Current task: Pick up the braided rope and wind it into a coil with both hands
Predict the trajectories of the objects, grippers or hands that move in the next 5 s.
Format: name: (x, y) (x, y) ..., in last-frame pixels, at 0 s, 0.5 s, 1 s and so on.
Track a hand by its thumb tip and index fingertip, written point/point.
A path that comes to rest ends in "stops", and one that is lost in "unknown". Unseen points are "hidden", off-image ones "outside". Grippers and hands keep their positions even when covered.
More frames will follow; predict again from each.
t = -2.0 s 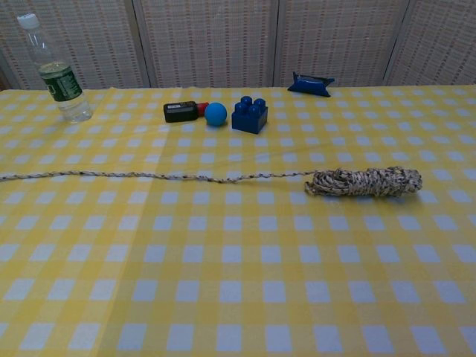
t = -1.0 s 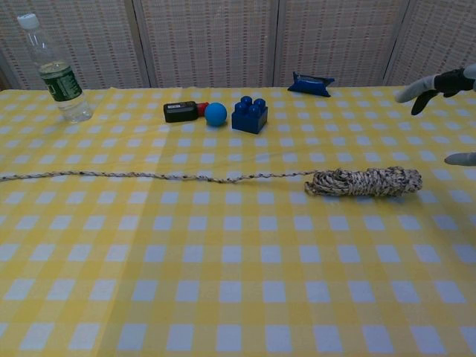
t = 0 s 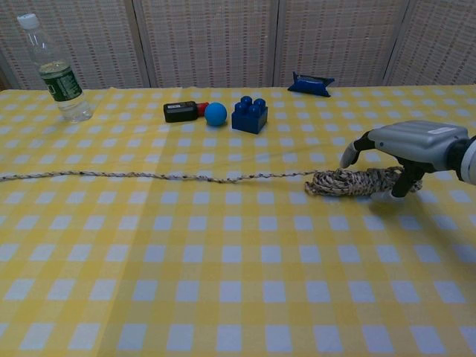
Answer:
braided rope: (335, 181) (333, 178) (327, 170) (327, 147) (325, 134) (324, 131) (325, 134) (328, 138) (328, 139) (329, 140) (321, 119)
left robot hand: outside outside outside outside (28, 149)/(43, 130) (45, 162)/(56, 147) (56, 171)/(61, 159) (61, 174)/(64, 166) (63, 175)/(64, 169) (64, 176)/(64, 172) (64, 152)/(62, 147)
right robot hand: (372, 196)/(343, 167) (363, 190)/(345, 168) (354, 179)/(342, 161) (355, 155)/(341, 135) (352, 139)/(339, 119) (351, 135)/(339, 117) (352, 139)/(340, 121) (355, 143)/(343, 125) (355, 145)/(343, 126) (355, 146)/(344, 127) (347, 126)/(337, 106)

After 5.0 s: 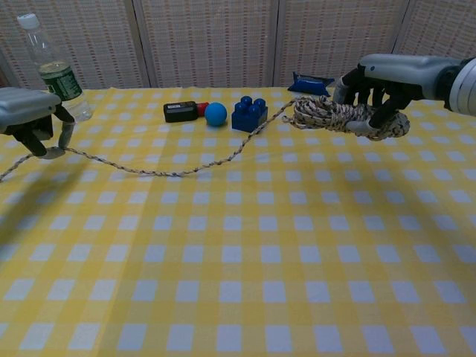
braided rope: (321, 119) (259, 81) (205, 75) (184, 79) (173, 79) (192, 39) (221, 6) (245, 2) (254, 4) (218, 24) (188, 34)
left robot hand: (64, 152)/(62, 147) (69, 60)/(65, 54) outside outside outside (132, 7)/(134, 1) (100, 39)/(96, 32) (78, 54)/(74, 47) (78, 45)/(74, 38) outside outside
right robot hand: (347, 126)/(337, 106) (281, 88)/(272, 65) (222, 82)/(214, 61) (196, 89)/(187, 65) (184, 91)/(175, 65) (201, 48)/(196, 19) (237, 2)/(235, 0) (257, 0)/(255, 0) (262, 0)/(260, 0) (224, 30)/(225, 10) (193, 46)/(194, 18)

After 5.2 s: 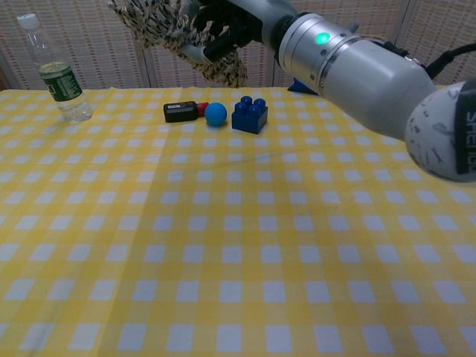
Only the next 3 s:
braided rope: (178, 36) (161, 36) (174, 23) (201, 8) (229, 2) (252, 2) (268, 3)
left robot hand: outside outside outside (147, 22)/(143, 16) (138, 27)/(135, 21) (124, 36)/(120, 28) (109, 46)/(102, 28)
right robot hand: (183, 48)/(182, 20) (170, 51)/(170, 19) (177, 31)/(181, 6) (202, 8)/(207, 0) (224, 0)/(229, 0) (241, 0)/(246, 0) (259, 0)/(262, 0)

